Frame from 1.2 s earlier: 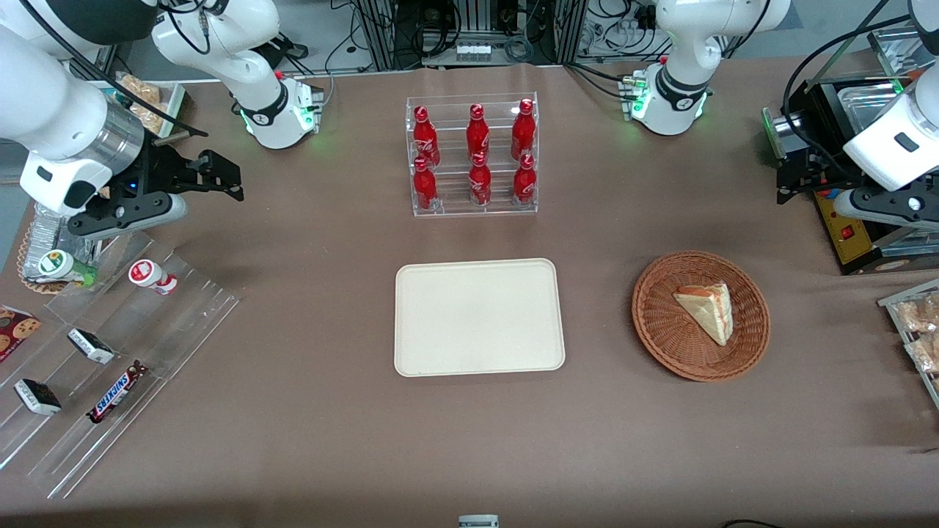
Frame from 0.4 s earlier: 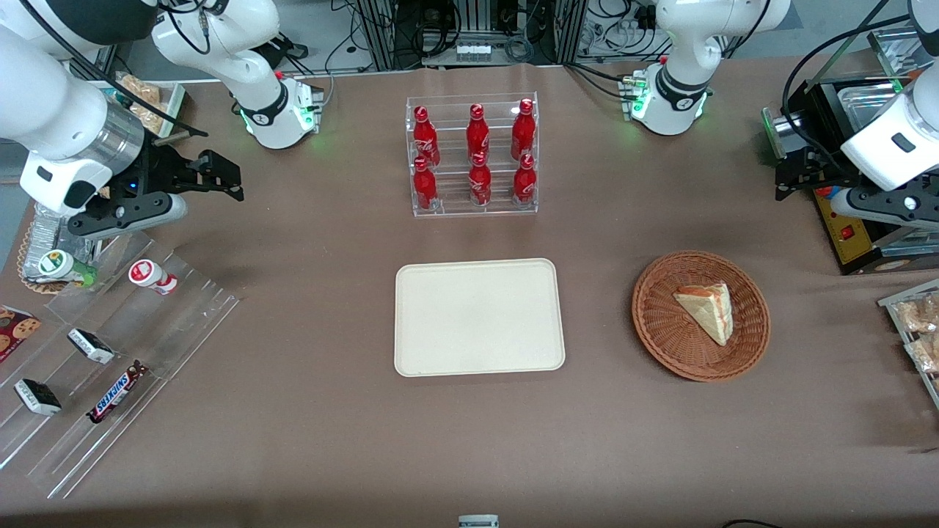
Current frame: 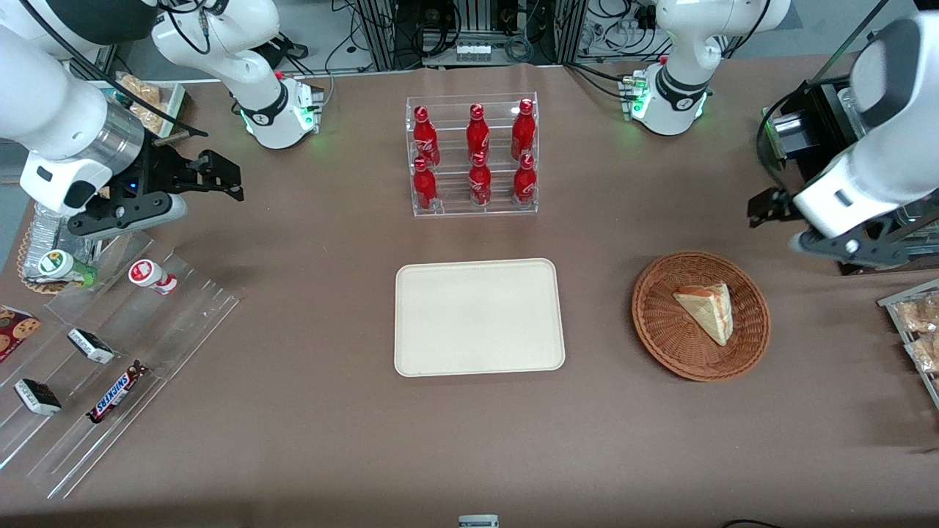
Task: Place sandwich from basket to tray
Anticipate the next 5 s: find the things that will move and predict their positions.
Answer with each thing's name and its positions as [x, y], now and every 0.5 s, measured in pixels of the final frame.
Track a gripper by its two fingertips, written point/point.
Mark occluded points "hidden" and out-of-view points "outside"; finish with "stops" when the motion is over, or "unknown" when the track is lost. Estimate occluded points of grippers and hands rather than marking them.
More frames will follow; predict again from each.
triangular sandwich: [709, 309] [709, 309] [709, 310] [705, 315] [682, 321] [570, 324] [495, 326] [487, 323] stops
right gripper: [751, 226]/[750, 211] [704, 270]/[703, 257] [704, 299]/[701, 289] [703, 310]/[701, 298] [679, 318]/[682, 306] [563, 318]/[577, 313] [484, 316]/[506, 314] [476, 309]/[496, 305] [526, 300]/[539, 292] [630, 289]/[632, 275] [730, 229]/[727, 214]

